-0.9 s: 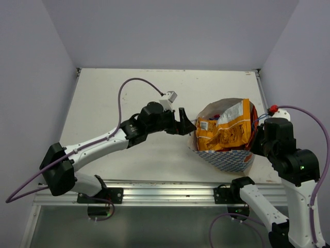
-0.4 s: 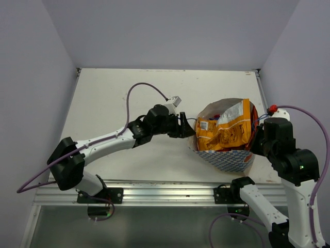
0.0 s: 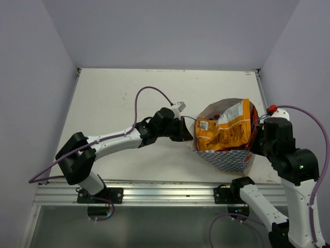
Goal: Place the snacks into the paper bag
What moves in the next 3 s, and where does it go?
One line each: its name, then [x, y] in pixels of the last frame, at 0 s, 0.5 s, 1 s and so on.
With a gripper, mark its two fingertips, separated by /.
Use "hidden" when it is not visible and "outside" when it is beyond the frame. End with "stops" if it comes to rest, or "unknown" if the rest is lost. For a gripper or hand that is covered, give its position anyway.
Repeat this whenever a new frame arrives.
blue checkered paper bag: [224, 135] [215, 127] [192, 122] [176, 118] [170, 123] [167, 123] [157, 123]
large orange snack bag: [232, 128] [226, 115] [200, 114] [180, 113] [173, 125] [170, 124] [159, 120]
small orange snack packet: [207, 133] [198, 120] [177, 119] [162, 120] [156, 126] [153, 128] [143, 125]
red snack bag: [252, 128] hidden hidden hidden hidden [188, 120] [176, 115]
robot's left gripper: [191, 138]/[192, 138] [194, 120]/[194, 120] [169, 113]/[169, 113] [157, 117]/[157, 117] [151, 122]/[151, 122] [146, 105]/[163, 105] [110, 89]/[133, 82]
robot's right gripper: [254, 142]/[254, 142] [248, 135]/[248, 135] [216, 115]/[216, 115] [196, 113]/[196, 113] [192, 128]/[192, 128] [188, 118]/[201, 116] [203, 109]/[225, 109]

